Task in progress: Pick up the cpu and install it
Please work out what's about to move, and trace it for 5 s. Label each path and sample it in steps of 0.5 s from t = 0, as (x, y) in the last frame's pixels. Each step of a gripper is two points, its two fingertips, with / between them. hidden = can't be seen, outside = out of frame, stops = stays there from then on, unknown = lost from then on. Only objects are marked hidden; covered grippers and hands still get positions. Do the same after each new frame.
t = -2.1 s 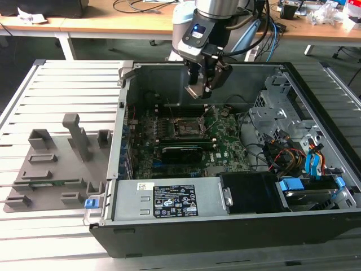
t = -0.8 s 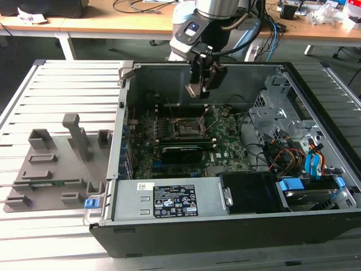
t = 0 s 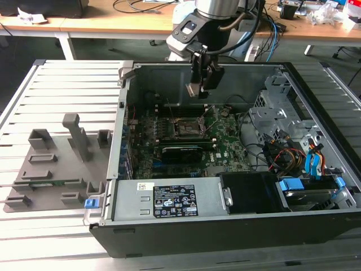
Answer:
square silver CPU: (195, 90) (195, 89) (195, 89) (195, 89) (196, 90) (197, 90) (196, 91) (196, 93) (196, 96) (195, 99) (195, 101)
gripper: (200, 102)/(194, 89) (199, 102)/(195, 89) (199, 101)/(195, 89) (199, 101)/(195, 89) (199, 102)/(195, 89) (202, 102)/(198, 89) (201, 102)/(197, 90) (200, 105)/(196, 92) (200, 108)/(196, 95) (199, 110)/(195, 98) (199, 112)/(195, 100)

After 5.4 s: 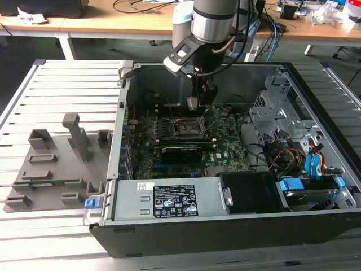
square silver CPU: (195, 103) (194, 105) (193, 107) (193, 109) (192, 111) (191, 113) (191, 115) (190, 117) (190, 118) (189, 120) (188, 122)
gripper: (199, 114)/(195, 101) (198, 116)/(195, 104) (197, 118)/(193, 106) (196, 120)/(193, 108) (196, 121)/(192, 109) (195, 122)/(192, 110) (194, 125)/(191, 113) (194, 126)/(191, 114) (193, 127)/(190, 115) (193, 128)/(189, 117) (191, 131)/(189, 120)

